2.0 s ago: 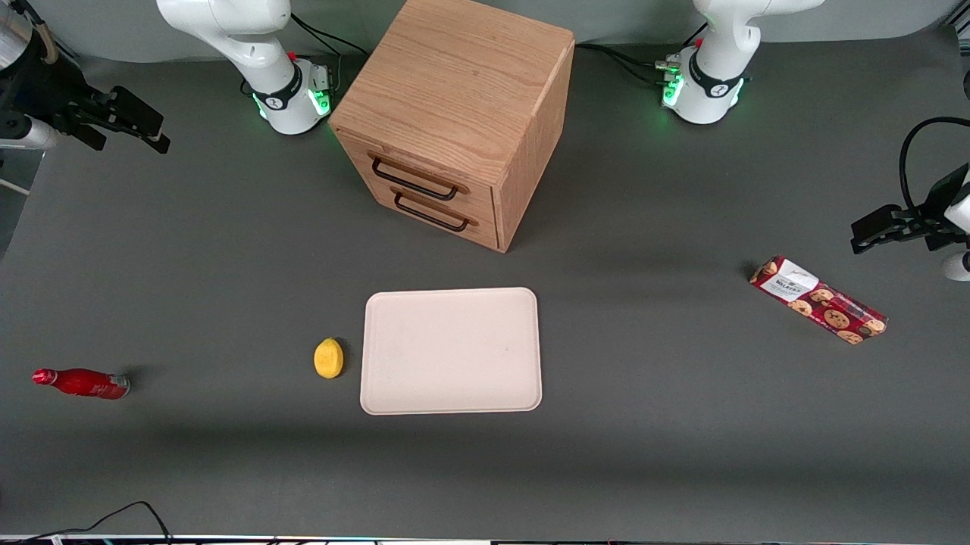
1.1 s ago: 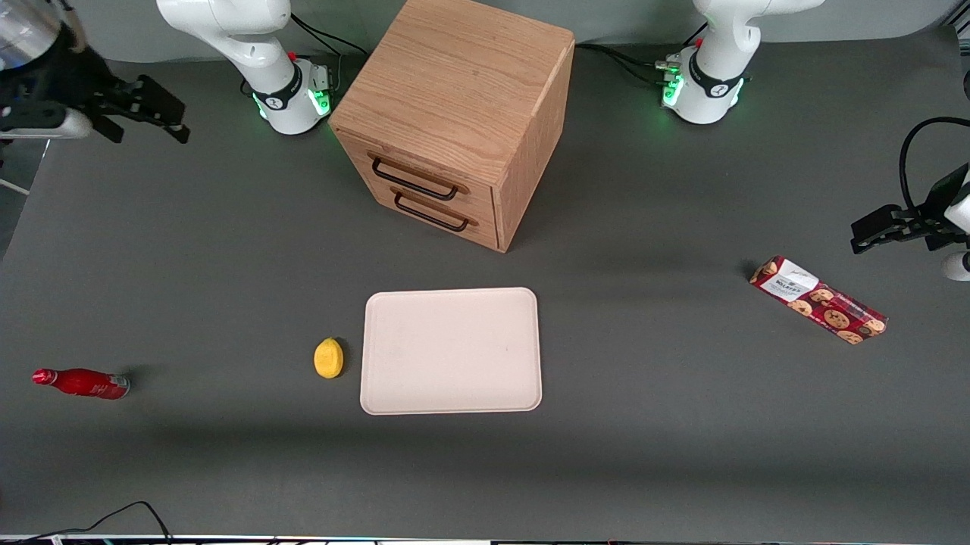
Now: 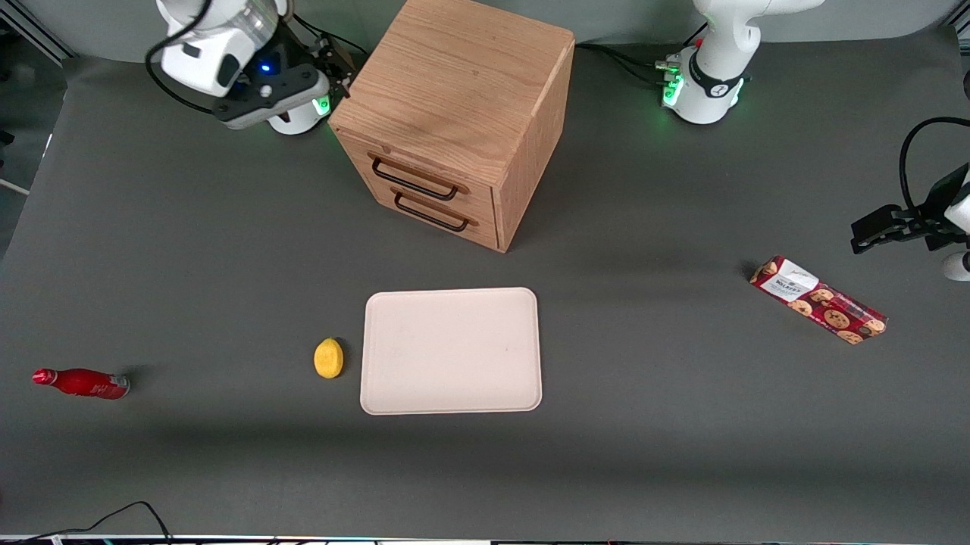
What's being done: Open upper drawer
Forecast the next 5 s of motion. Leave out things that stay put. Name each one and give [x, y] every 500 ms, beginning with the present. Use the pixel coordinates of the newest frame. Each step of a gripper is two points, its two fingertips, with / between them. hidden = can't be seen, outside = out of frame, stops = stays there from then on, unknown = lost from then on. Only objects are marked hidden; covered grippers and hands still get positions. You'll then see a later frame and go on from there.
gripper: [292, 116]/[347, 93] [313, 144]/[350, 98] [333, 157]/[361, 105] [350, 187]/[374, 139] [380, 207]/[402, 162] [390, 215]/[412, 172] [392, 217]/[414, 175] [399, 218]/[421, 177] [397, 222]/[420, 182] [393, 230]/[416, 190] [391, 243]/[415, 204]

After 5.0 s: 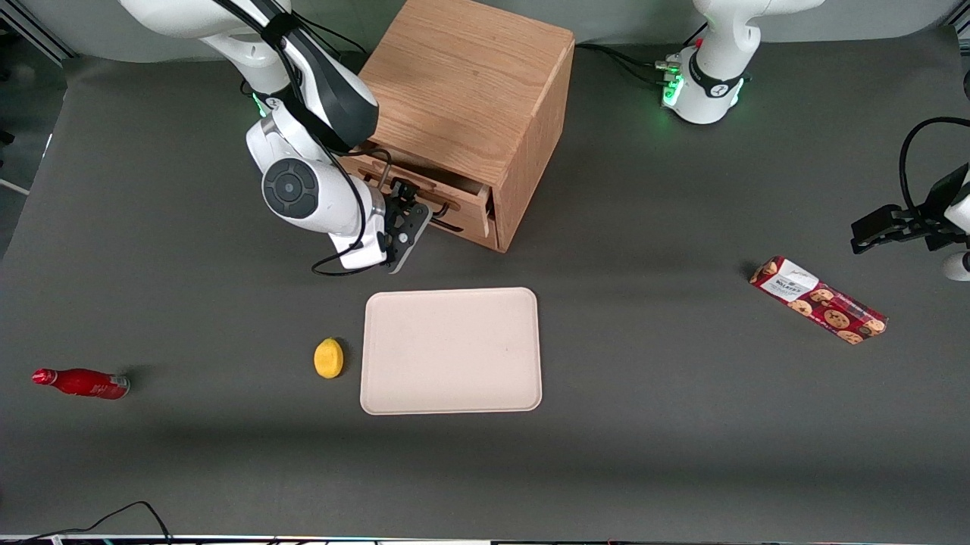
upper wooden drawer with black handle: [440, 141] [434, 150] [429, 160] [423, 170] [416, 184] [409, 198] [403, 210] [395, 225] [391, 233] stops
gripper: [391, 243]/[415, 204] [380, 257]/[405, 219] [372, 269]/[398, 230] [365, 285]/[392, 247] [354, 294]/[382, 256] [335, 306]/[366, 269] [322, 317]/[353, 280] [312, 336]/[345, 299] [311, 351]/[343, 312] [310, 357]/[338, 315] [309, 360]/[334, 315]

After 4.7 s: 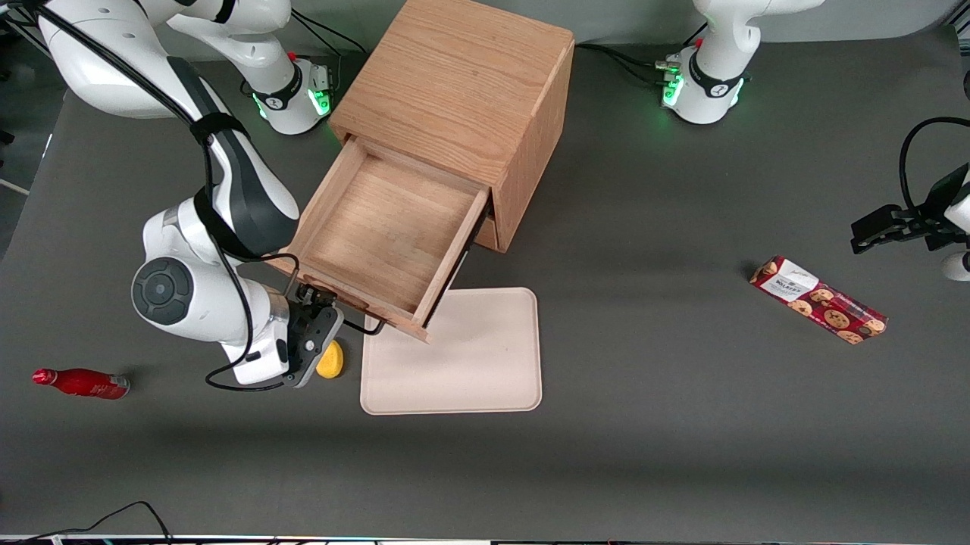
gripper: [309, 359]/[335, 315] [309, 360]/[333, 315] [303, 362]/[324, 316] [294, 366]/[316, 319] [285, 364]/[310, 318] [267, 361]/[298, 316] [215, 289]/[261, 249] [188, 168]/[248, 147] [118, 125]/[179, 118] [94, 142]/[156, 136] [92, 141]/[153, 138]

